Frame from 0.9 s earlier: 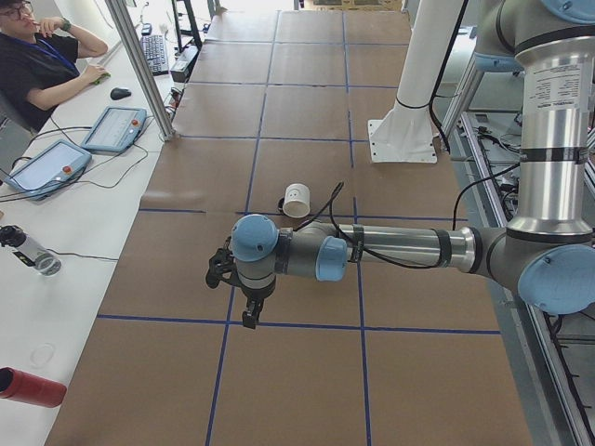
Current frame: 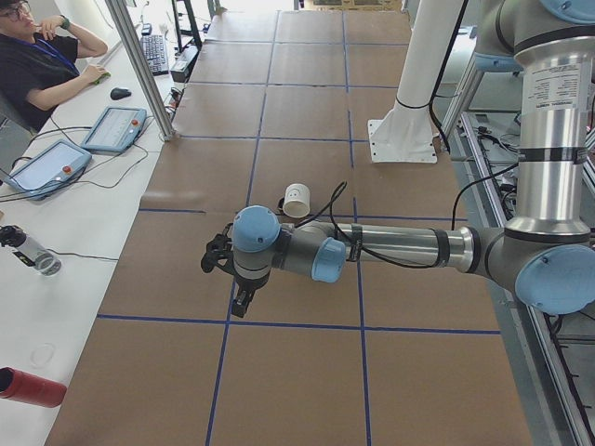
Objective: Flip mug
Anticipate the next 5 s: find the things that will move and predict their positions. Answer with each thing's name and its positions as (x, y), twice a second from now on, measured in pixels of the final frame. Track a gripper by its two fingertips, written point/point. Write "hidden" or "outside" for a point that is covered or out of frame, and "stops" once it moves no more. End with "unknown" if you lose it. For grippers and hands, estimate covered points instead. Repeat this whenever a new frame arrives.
white mug with black handle: (296, 201) (296, 201) (296, 201) (296, 201) (296, 201) (296, 201) (297, 196) (299, 185) (298, 179) hidden hidden
robot gripper: (237, 316)/(245, 302) (248, 280)/(255, 268) (269, 237)/(275, 228) (279, 220)/(283, 210) (287, 208)/(290, 196) (296, 197)/(296, 184) (302, 186)/(303, 177) (301, 170)/(301, 164) (301, 165)/(301, 159) (295, 151)/(295, 146) (288, 131)/(288, 126)

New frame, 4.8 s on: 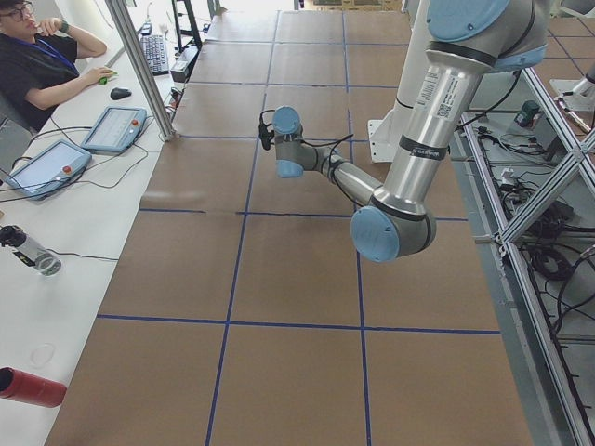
white mug with black handle: hidden (291, 132) (302, 132) (310, 132) stops
robot gripper: (286, 134)/(286, 129) (290, 126)/(290, 121) (300, 123)/(300, 119) (306, 122)/(307, 118) (303, 123)/(304, 118) (300, 124)/(301, 117) (268, 191)/(273, 181) (234, 264)/(241, 251) (235, 301)/(241, 288) (247, 327)/(252, 313) (249, 329)/(254, 315)

